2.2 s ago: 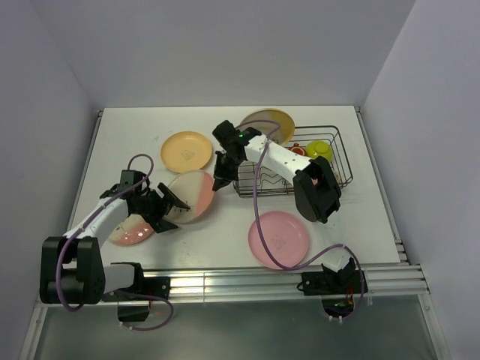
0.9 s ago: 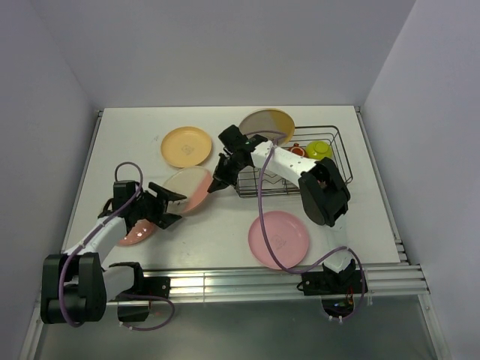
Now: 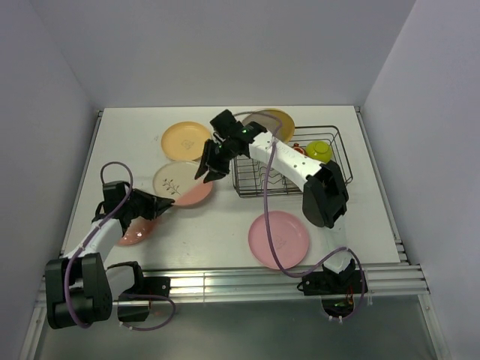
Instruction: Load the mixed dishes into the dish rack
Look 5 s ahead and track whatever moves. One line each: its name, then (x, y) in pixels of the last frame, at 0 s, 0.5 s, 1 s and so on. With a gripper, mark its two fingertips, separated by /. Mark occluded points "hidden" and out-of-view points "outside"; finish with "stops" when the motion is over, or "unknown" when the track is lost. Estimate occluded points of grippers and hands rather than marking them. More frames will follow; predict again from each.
cream and pink plate with sprig: (183, 184) (201, 166) (220, 148) (229, 148) (268, 130) (277, 133) (274, 137) (271, 137) (264, 137) stops
robot's left gripper: (172, 201)/(172, 201) (181, 173)/(181, 172) (195, 165)/(195, 164) (202, 173)/(204, 167) (164, 167)/(177, 158) (164, 184)/(176, 175) (167, 188)/(178, 180) (167, 189)/(179, 181) (166, 190)/(178, 181) stops
robot's right gripper: (195, 178)/(204, 182) (205, 167)/(229, 169) (234, 143)/(251, 145) (235, 148)/(237, 148) (280, 123)/(282, 121) (282, 133)/(282, 130) (278, 134)/(278, 131) (274, 132)/(274, 129) (267, 134)/(268, 131) stops

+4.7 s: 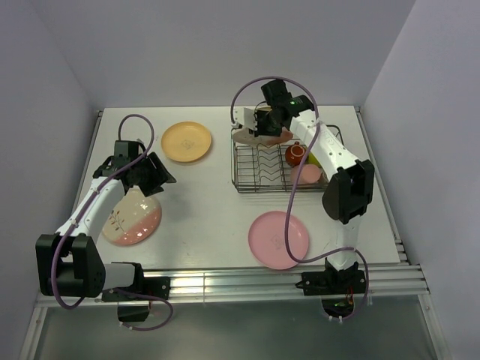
cream and pink plate with sprig: (131, 218) (131, 218) (131, 218) (131, 218) (131, 218) (133, 216) (136, 213) (137, 213) (135, 214) (129, 217) (143, 201)
robot's left gripper: (163, 189)/(175, 180) (163, 189)/(175, 180) (150, 192)/(163, 181) (110, 214)/(119, 199) (134, 213)/(146, 203) (140, 206)/(153, 198) (144, 199)/(156, 192) (148, 188)/(159, 181) (147, 194)/(154, 190) (148, 197)/(148, 197) (160, 177)/(160, 177)
robot's right gripper: (265, 133)/(265, 130) (265, 139)/(266, 133) (255, 134)/(264, 112) (204, 134)/(223, 112) (213, 190)/(234, 177) (234, 204)/(255, 190) (237, 209)/(258, 194) (238, 208)/(259, 193) (239, 205)/(261, 191) (240, 203)/(262, 189) (224, 198)/(244, 186)

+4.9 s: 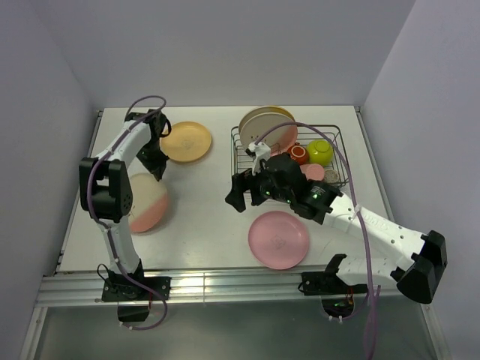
cream and pink plate with sprig: (142, 202) (153, 193) (159, 196) (163, 201) (183, 198) (223, 146) (257, 136) (271, 133) (271, 137) (265, 140) (261, 138)
robot's left gripper: (159, 179)/(159, 179) (166, 167)/(166, 167) (168, 171)/(168, 171) (167, 174)/(168, 174) (153, 147)/(167, 125) (159, 152)/(174, 133) (166, 164)/(182, 147) (170, 172)/(187, 158) (172, 174)/(188, 161) (173, 178)/(189, 164) (174, 185)/(190, 172)
robot's right gripper: (226, 198)/(246, 186) (181, 191)/(197, 183) (164, 194)/(177, 187) (165, 191)/(167, 190) (189, 191)/(191, 189) (228, 142)/(231, 139) (266, 129)/(268, 125) (274, 129)/(274, 125) (273, 133)/(273, 129) (267, 136)/(268, 133) (263, 134)/(263, 130)

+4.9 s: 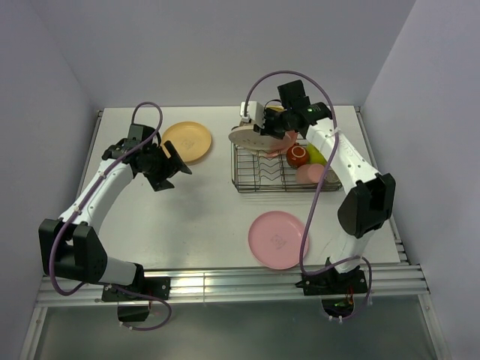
yellow plate: (187, 142) (187, 142) (187, 142) (187, 142) (186, 141) (179, 157) (167, 143) (180, 168) (191, 175) (216, 173) (264, 150)
robot's left gripper: (174, 185)/(190, 172) (174, 186)/(190, 173) (178, 172)/(194, 160) (163, 160)/(180, 150) (162, 168)/(174, 159) (162, 168)/(162, 168) (129, 154)/(129, 154) (151, 180)/(151, 180) (158, 187)/(158, 187) (138, 186)/(159, 178) (151, 197)/(168, 186)
robot's right gripper: (262, 133)/(263, 130) (264, 137)/(264, 134) (264, 131)/(267, 122) (253, 128)/(268, 106) (233, 142)/(257, 129) (262, 185)/(285, 177) (257, 211)/(276, 206) (227, 180)/(242, 163) (202, 172)/(214, 156) (228, 156)/(230, 154) (290, 125)/(293, 122)

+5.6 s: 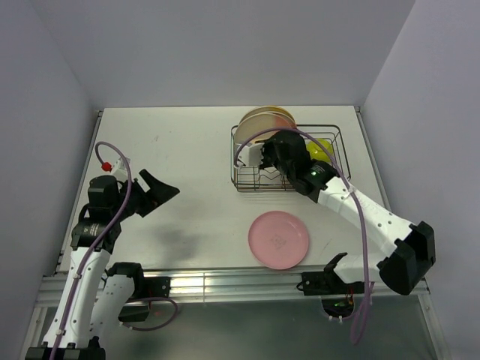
pink plate: (278, 240) (278, 240) (278, 240) (278, 240) (278, 240) (278, 240) (278, 240) (280, 241) (282, 239) (265, 216) (256, 219)
robot's left gripper: (163, 199)/(177, 189) (168, 198)/(181, 189) (169, 199)/(182, 189) (169, 199)/(182, 190) (169, 200)/(182, 191) (188, 212)/(203, 205) (220, 237)/(237, 236) (245, 243)/(259, 244) (249, 241)/(249, 241) (231, 209)/(231, 209) (223, 214)/(223, 214)
robot's right gripper: (273, 139)/(273, 136) (269, 141)/(269, 138) (262, 140)/(262, 138) (263, 136)/(262, 134) (264, 138)/(264, 135) (262, 145)/(264, 130) (265, 126)/(282, 104) (322, 117)/(357, 116) (308, 146)/(339, 145) (273, 169)/(296, 158) (260, 195)/(274, 182)

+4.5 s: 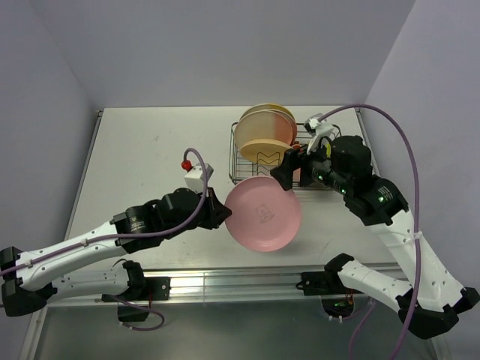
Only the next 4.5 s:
pink plate: (263, 214) (255, 220) (246, 216) (267, 167) (282, 157) (278, 155) (273, 159) (269, 163) (269, 161) (269, 159)
robot's left gripper: (230, 210)/(230, 210) (223, 214)/(223, 214) (209, 209)/(217, 211) (179, 204)/(206, 198) (184, 204)/(209, 198) (187, 205)/(211, 199) stops
robot's right gripper: (271, 171)/(293, 160) (260, 196)/(273, 183) (258, 198)/(260, 196) (280, 145)/(283, 143) (287, 144)/(290, 141) (281, 147)/(282, 143) (274, 150)/(275, 147) (268, 155)/(268, 152) (265, 152)/(266, 148) (258, 153)/(262, 128)

